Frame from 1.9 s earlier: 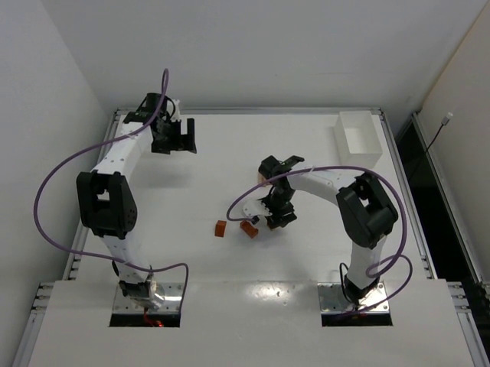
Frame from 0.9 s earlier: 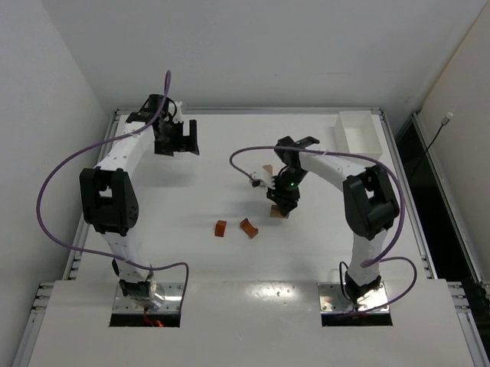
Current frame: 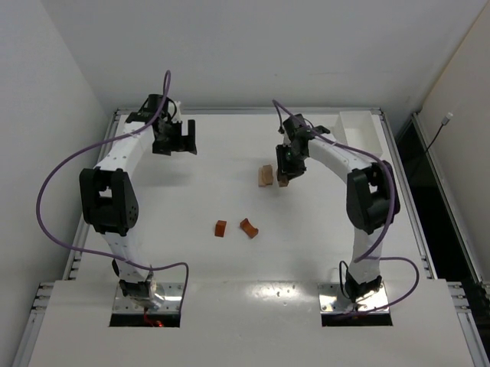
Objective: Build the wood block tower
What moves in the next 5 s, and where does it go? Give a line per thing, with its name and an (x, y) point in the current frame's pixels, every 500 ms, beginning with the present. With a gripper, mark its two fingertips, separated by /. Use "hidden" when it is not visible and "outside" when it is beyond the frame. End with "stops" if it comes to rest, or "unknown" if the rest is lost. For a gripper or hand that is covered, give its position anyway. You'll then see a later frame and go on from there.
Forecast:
small tan wood block: (283, 178) (286, 168) (282, 172) (281, 178) (279, 176) (279, 175) (275, 176) (267, 178) (260, 180) (255, 181) (264, 182)
light wood block base: (265, 176) (265, 176) (265, 176) (265, 176) (265, 176) (265, 176) (262, 176) (255, 178) (248, 180) (243, 181) (242, 181)
robot's right gripper: (280, 179)/(285, 179) (282, 168)/(287, 169) (279, 174)/(283, 175) (282, 180)/(285, 182) (280, 178)/(283, 179) (279, 176)/(282, 178) (276, 177)/(278, 179) (270, 180)/(272, 181) (260, 182)/(263, 184) (255, 184)/(258, 185) (257, 185)/(260, 186)

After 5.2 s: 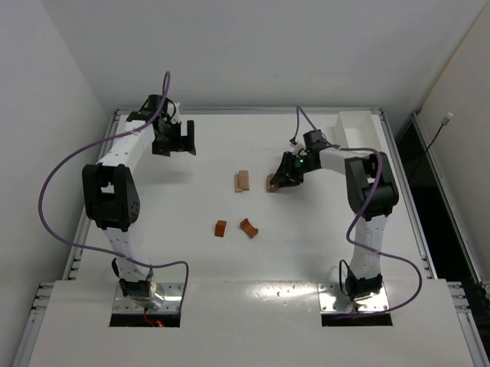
small tan wood block: (272, 183) (283, 164) (267, 166) (247, 176) (243, 176) (243, 176) (243, 177) (243, 175) (243, 175) hidden hidden
robot's left gripper: (173, 155)/(195, 153) (162, 173)/(187, 170) (158, 170)/(182, 165) (158, 172)/(182, 167) (158, 172)/(183, 167) (158, 171)/(183, 166) (157, 171)/(182, 166) (160, 181)/(185, 177) (223, 200)/(235, 210) (232, 218)/(241, 226) (241, 219)/(247, 224)
robot's right gripper: (273, 184)/(276, 186) (273, 164)/(278, 163) (263, 164)/(269, 164) (245, 176)/(250, 176) (240, 174)/(245, 175) (240, 176)/(245, 176) (238, 175)/(247, 175) (236, 166)/(257, 163) (307, 182)/(326, 170) (331, 182)/(354, 174) (333, 190)/(356, 183)

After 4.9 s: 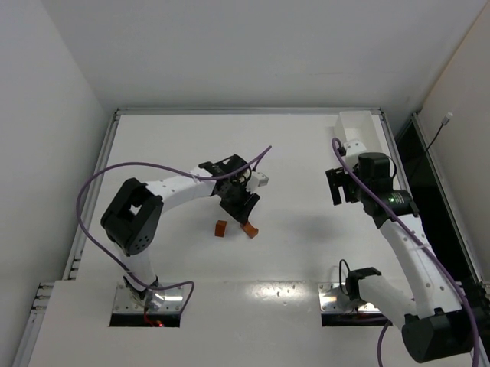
red-brown arch block: (249, 228) (250, 229) (263, 211) (255, 192) (252, 172) (256, 173) (254, 169) (254, 168) (278, 160) (288, 165) (289, 178)
robot's left gripper: (239, 218)/(246, 224) (246, 224)/(247, 225) (262, 215)/(263, 215) (251, 193)/(251, 193) (247, 172)/(247, 172) (251, 174)/(251, 174) (252, 173)/(252, 172) (251, 177)/(251, 177) (252, 194)/(253, 186) (186, 135)/(207, 135) (146, 157)/(170, 150)
robot's right gripper: (333, 190)/(355, 183) (334, 190)/(355, 183) (317, 198)/(335, 186) (294, 201)/(302, 185) (264, 205)/(266, 188) (255, 184)/(264, 166) (249, 181)/(254, 169) (250, 180)/(253, 174) (272, 171)/(276, 165) (279, 176)/(283, 174) (284, 184)/(289, 184)

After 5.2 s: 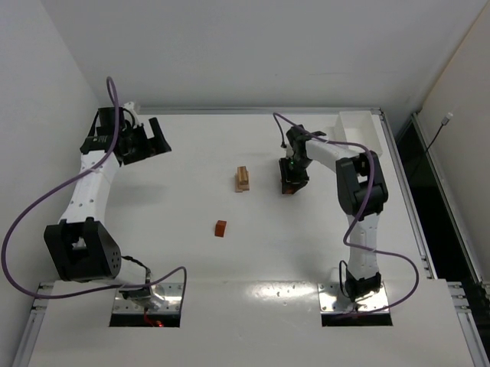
red-brown arch block: (288, 186) (287, 184) (287, 184) (287, 184) (270, 171) (250, 157) (246, 163) (243, 170) stops
robot's left gripper: (147, 157)/(170, 149) (153, 158)/(175, 150) (154, 158)/(176, 150) (154, 158)/(176, 150) (155, 165)/(176, 156) stops
robot's right gripper: (285, 192)/(290, 192) (280, 184)/(293, 183) (282, 186)/(293, 185) (284, 186)/(289, 185) (275, 157)/(280, 157) (246, 157)/(252, 157) (242, 163)/(248, 163) (240, 170)/(245, 170) stops

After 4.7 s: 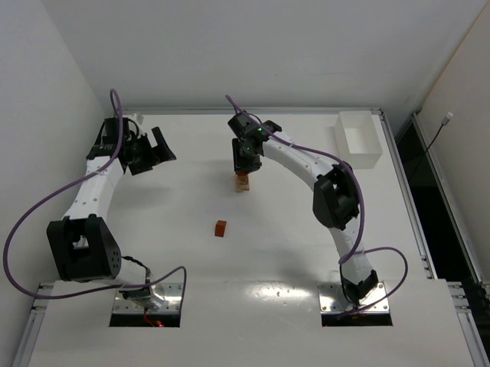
red-brown wedge block: (220, 229) (220, 229) (220, 229) (220, 229) (220, 229) (220, 229) (220, 229) (220, 229) (220, 229) (225, 211) hidden
robot's left gripper: (155, 167)/(175, 158) (155, 166)/(175, 157) (156, 167)/(176, 157) (156, 167)/(176, 158) (158, 170)/(178, 162) (186, 205)/(207, 204) (214, 221)/(229, 225) (215, 225)/(227, 227) (217, 226)/(226, 228) (219, 227)/(224, 228) (230, 161)/(236, 162)
robot's right gripper: (238, 172)/(243, 172) (238, 172)/(244, 172) (239, 172)/(244, 172) (240, 173)/(246, 172) (229, 169)/(248, 167) (299, 139)/(323, 133) (338, 152)/(366, 149) (343, 160)/(370, 159) (344, 161)/(371, 161) (347, 163)/(374, 164) (341, 166)/(367, 166)

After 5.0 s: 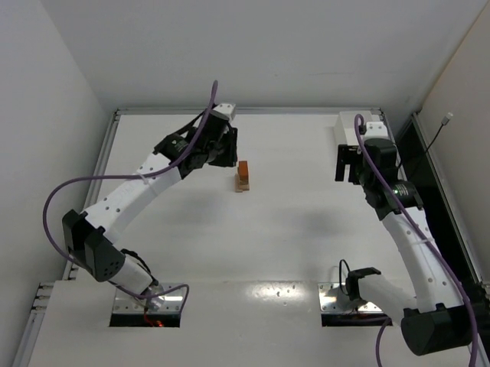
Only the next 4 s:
red-brown wedge block: hidden (240, 147) (242, 155) (243, 161) (243, 164) stops
robot's left gripper: (230, 158)/(236, 159) (244, 145)/(250, 145) (241, 151)/(246, 151) (242, 164)/(247, 163) (243, 164)/(248, 163) (241, 166)/(246, 165) (241, 166)/(247, 166) (237, 167)/(255, 165) (217, 143)/(243, 144)
robot's right gripper: (340, 166)/(366, 166) (342, 162)/(368, 163) (343, 163)/(369, 164) (342, 163)/(368, 164) (342, 163)/(368, 164) (342, 163)/(368, 164) (342, 164)/(367, 165) (342, 164)/(367, 165) (328, 172)/(351, 171)

